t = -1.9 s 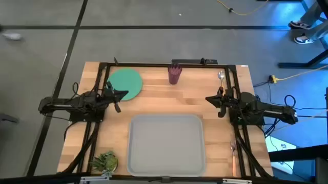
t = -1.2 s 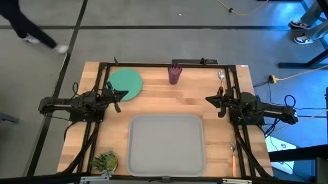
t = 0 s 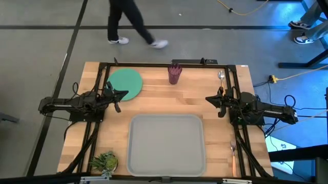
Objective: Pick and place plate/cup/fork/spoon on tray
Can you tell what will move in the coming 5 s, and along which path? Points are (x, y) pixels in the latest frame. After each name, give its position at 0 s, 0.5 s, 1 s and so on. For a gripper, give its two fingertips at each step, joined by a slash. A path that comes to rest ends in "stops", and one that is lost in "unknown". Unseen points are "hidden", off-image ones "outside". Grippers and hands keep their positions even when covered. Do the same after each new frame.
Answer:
robot's left gripper: (129, 92)/(129, 92) (129, 92)/(129, 92) (129, 92)/(129, 92) (123, 83)/(123, 83) (118, 74)/(118, 74) (119, 85)/(119, 85) (121, 88)/(121, 88) (123, 91)/(125, 92) (130, 91)/(132, 92) (136, 92)/(138, 93) (140, 93)/(142, 95)
robot's right gripper: (206, 98)/(206, 98) (206, 98)/(206, 98) (206, 98)/(206, 97) (206, 95)/(206, 95) (208, 95)/(208, 94) (209, 91)/(209, 90) (204, 87)/(204, 86) stops

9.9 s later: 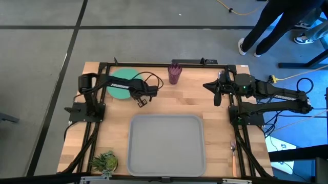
green plate: (125, 84) (131, 88) (136, 96) (147, 105) (157, 116) (167, 129) (168, 132) (168, 136) (168, 140) (168, 142) (167, 143)
robot's left gripper: (135, 95)/(135, 95) (136, 97)/(136, 97) (135, 109)/(135, 109) (143, 115)/(143, 115) (148, 126)/(148, 126) (155, 140)/(155, 140) (157, 145)/(157, 145) (158, 150)/(158, 150) (157, 155)/(157, 155) (157, 158)/(156, 158) (157, 161)/(156, 163)

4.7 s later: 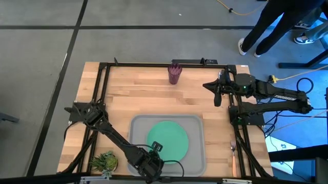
robot's left gripper: (157, 159)/(156, 160) (158, 162)/(157, 164) (158, 162)/(157, 164) (159, 163)/(158, 164) (159, 165)/(158, 167) (158, 150)/(158, 152) (155, 137)/(156, 140) (141, 117)/(142, 119) (139, 100)/(139, 102) (132, 81)/(133, 83) (133, 76)/(134, 77)
robot's right gripper: (203, 85)/(203, 85) (203, 85)/(203, 85) (203, 85)/(203, 85) (203, 85)/(203, 85) (203, 85)/(203, 85) (202, 93)/(202, 92) (201, 103)/(201, 103) (192, 111)/(192, 111) (188, 96)/(188, 96) (185, 85)/(185, 84) (178, 79)/(178, 79)

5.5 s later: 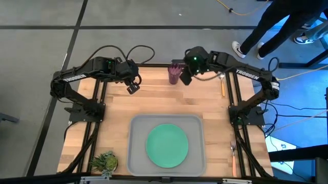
robot's right gripper: (183, 71)/(183, 70) (204, 64)/(207, 63) (211, 71)/(214, 71) (214, 78)/(217, 78) (220, 84)/(223, 84) (220, 86)/(223, 85) (221, 83)/(224, 83) (222, 84)/(225, 84) (222, 85)/(224, 85) (222, 85)/(223, 85) (218, 86)/(219, 85)

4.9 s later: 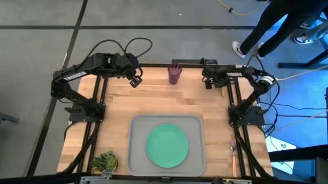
spoon with orange handle: (221, 84) (216, 87) (214, 88) (214, 88) (214, 88) (214, 88) (214, 88) (214, 88) (214, 88) (214, 92) (208, 99)
robot's right gripper: (220, 85)/(221, 85) (215, 88)/(215, 88) (213, 89)/(213, 89) (212, 88)/(214, 87) (211, 84)/(213, 83) (212, 84)/(214, 84) (213, 86)/(215, 86) (213, 86)/(214, 86) (214, 85)/(214, 85) (213, 87)/(213, 87) (206, 96)/(206, 96)

